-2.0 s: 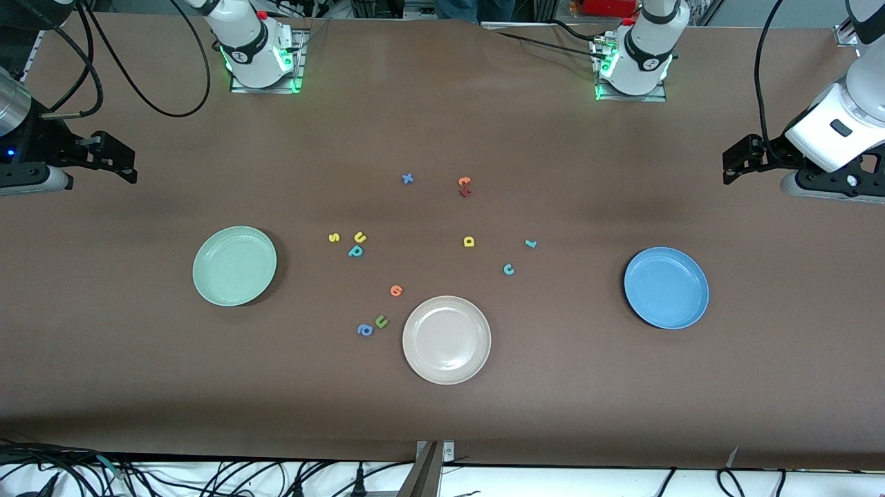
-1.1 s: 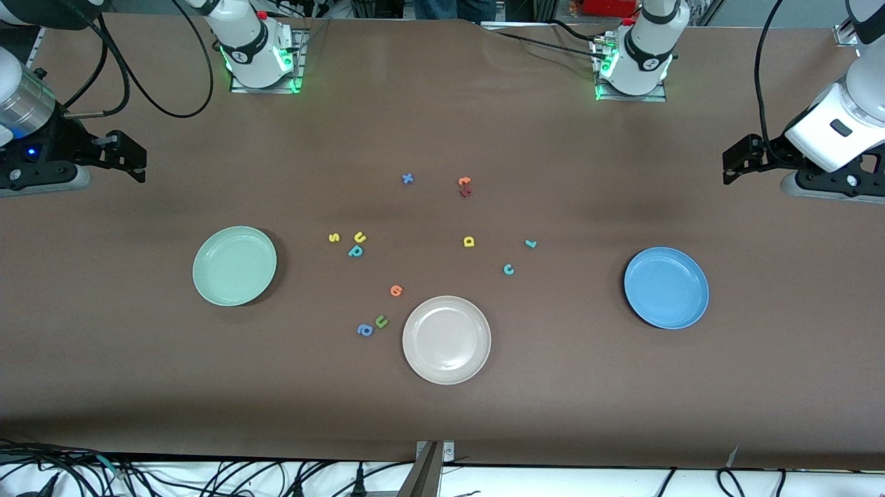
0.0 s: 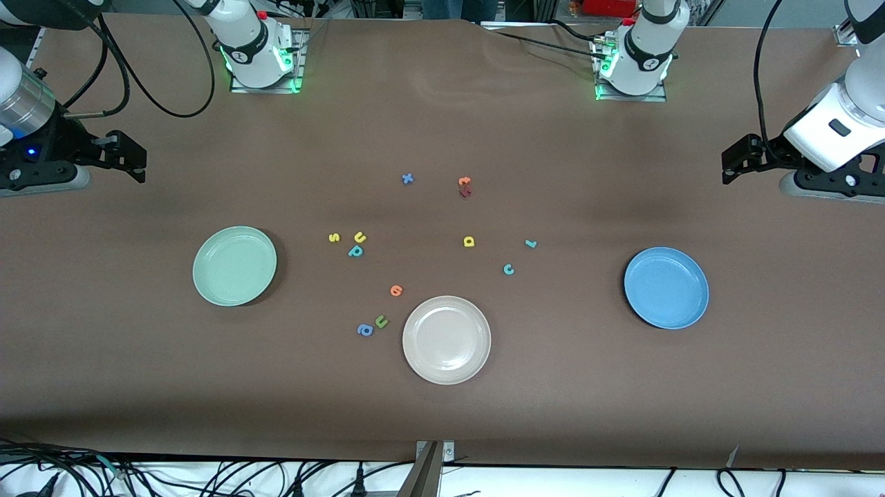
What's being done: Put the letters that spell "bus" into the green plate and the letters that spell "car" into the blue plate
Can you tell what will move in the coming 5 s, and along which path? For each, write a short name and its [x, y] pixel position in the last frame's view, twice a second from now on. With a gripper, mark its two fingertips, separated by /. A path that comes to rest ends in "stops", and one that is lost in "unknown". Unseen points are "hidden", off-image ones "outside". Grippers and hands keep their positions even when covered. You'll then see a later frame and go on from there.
robot's left gripper: [726, 178]/[783, 184] [725, 178]/[782, 184] [725, 178]/[782, 184] [724, 175]/[781, 181] [724, 175]/[780, 181] [716, 174]/[773, 181] [713, 172]/[769, 180] [713, 172]/[768, 179] [709, 169]/[763, 177] stops

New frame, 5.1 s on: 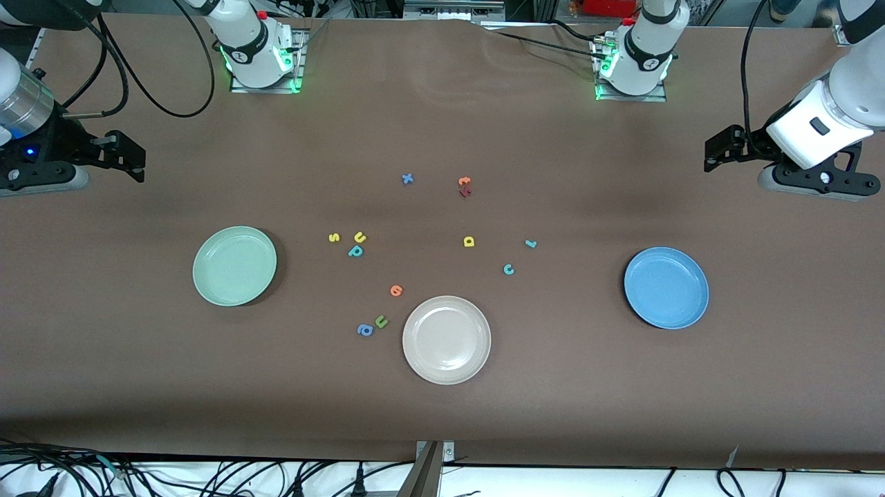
robot's left gripper: [708, 166]/[761, 174] [708, 166]/[761, 174] [708, 166]/[761, 174] [707, 166]/[760, 174] [706, 164]/[760, 172] [690, 166]/[742, 176] [593, 217]/[637, 233] [535, 247]/[573, 263] [509, 264]/[543, 280] [504, 259]/[526, 271] [503, 261]/[520, 270]
robot's right gripper: [79, 184]/[140, 178] [79, 184]/[140, 178] [79, 184]/[140, 178] [79, 184]/[140, 178] [79, 184]/[140, 178] [79, 184]/[140, 178] [80, 184]/[141, 178] [84, 184]/[144, 178] [151, 195]/[205, 184] [207, 211]/[255, 201] [257, 222]/[300, 219]

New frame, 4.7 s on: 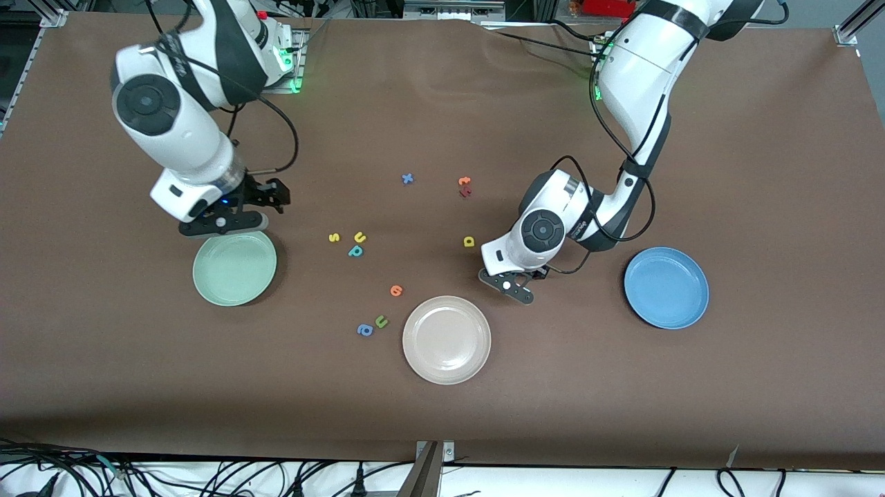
yellow letter s: [333, 237] [333, 237] [333, 237] [333, 237] [333, 237] [333, 237] [332, 238] [318, 243] [303, 248] [268, 251] [239, 253]
robot's left gripper: [503, 259]/[522, 270] [506, 265]/[516, 270] [506, 266]/[516, 271] [531, 278]/[541, 284] [613, 273]/[622, 281] [655, 263]/[665, 273] [639, 255]/[666, 283] [576, 241]/[606, 263] [529, 230]/[560, 243] [522, 235]/[544, 242] [520, 238]/[540, 245]
robot's right gripper: [232, 215]/[278, 210] [282, 221]/[322, 219] [304, 223]/[341, 223] [317, 234]/[349, 232] [318, 237]/[343, 236] [319, 236]/[344, 235] [320, 236]/[343, 235] [324, 238]/[335, 237] [309, 245]/[320, 244] [252, 254]/[263, 251] [227, 256]/[237, 253]

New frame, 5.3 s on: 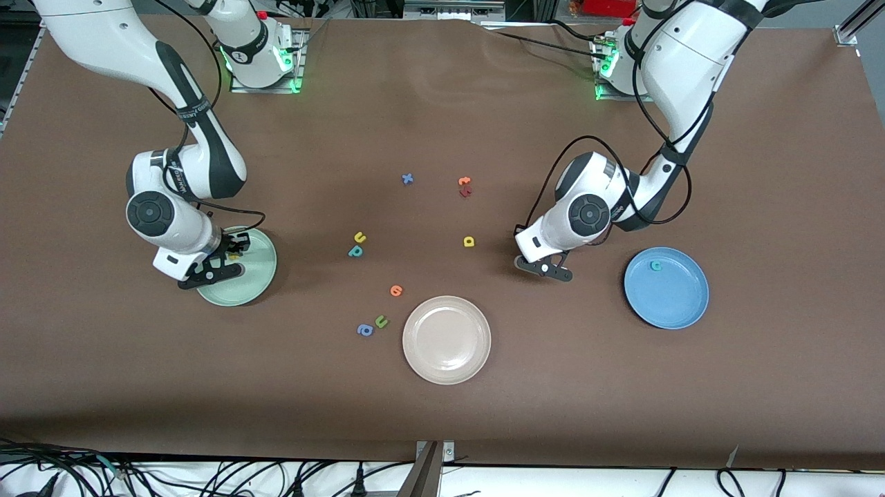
robot's left gripper: [526, 241]/[536, 244] [536, 248]/[547, 252] [599, 260]/[608, 266] [638, 269]/[648, 275] [636, 266]/[661, 284] [580, 249]/[613, 267] [521, 229]/[558, 241] [485, 223]/[521, 231] [462, 219]/[493, 225] [462, 236]/[488, 239] [459, 238]/[480, 240]
robot's right gripper: [225, 256]/[239, 253] [222, 257]/[243, 252] [282, 247]/[317, 249] [329, 244]/[356, 259] [335, 239]/[360, 260] [346, 242]/[366, 258] [346, 247]/[361, 259] [348, 249]/[359, 258] [350, 251]/[358, 257] [328, 259]/[336, 264] [278, 260]/[288, 263]

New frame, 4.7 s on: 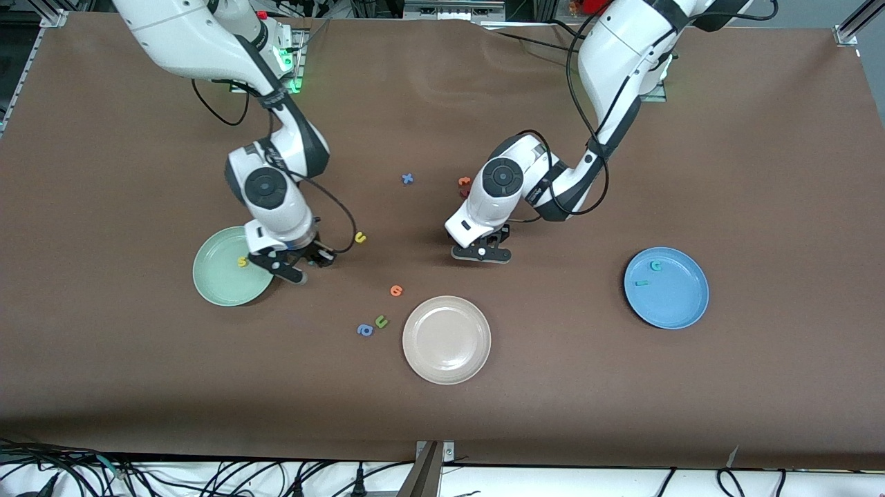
robot's left gripper: [458, 238]/[484, 241] [461, 239]/[478, 241] [466, 243]/[477, 244] [509, 247]/[520, 248] [583, 261]/[594, 265] [633, 268]/[643, 273] [643, 273]/[664, 284] [639, 245]/[677, 263] [677, 200]/[725, 217] [712, 205]/[768, 217] [726, 202]/[779, 211]
robot's right gripper: [310, 259]/[319, 264] [265, 261]/[276, 264] [235, 260]/[246, 262] [231, 257]/[251, 261] [234, 254]/[270, 260] [293, 242]/[329, 250] [333, 237]/[366, 249] [345, 238]/[371, 257] [348, 236]/[369, 257] stops

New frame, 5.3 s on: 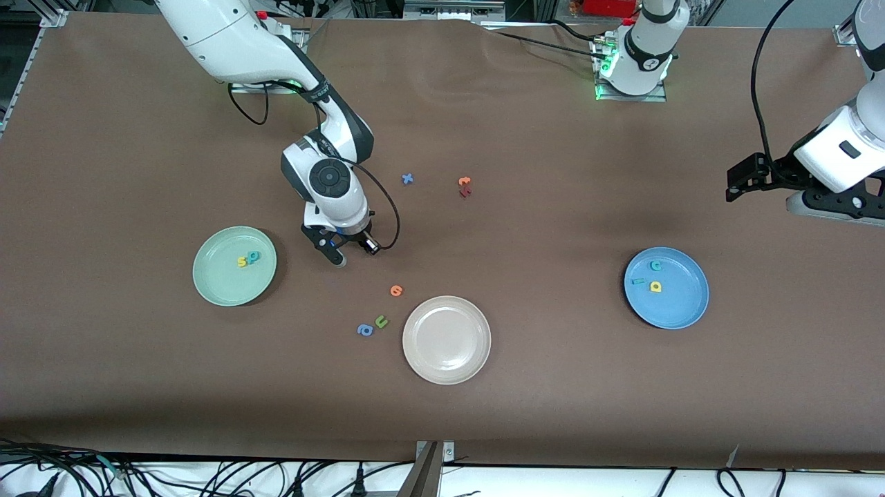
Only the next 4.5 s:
robot's left gripper: [729, 196]/[784, 204] [728, 185]/[782, 193] [730, 184]/[785, 192] stops
robot's right gripper: [358, 238]/[369, 250] [360, 240]/[366, 247] [318, 240]/[327, 244] [265, 246]/[276, 249] [218, 251]/[229, 253] [211, 256]/[222, 257] [186, 254]/[223, 258] [161, 223]/[206, 229] [111, 194]/[167, 194] [85, 176]/[145, 175]

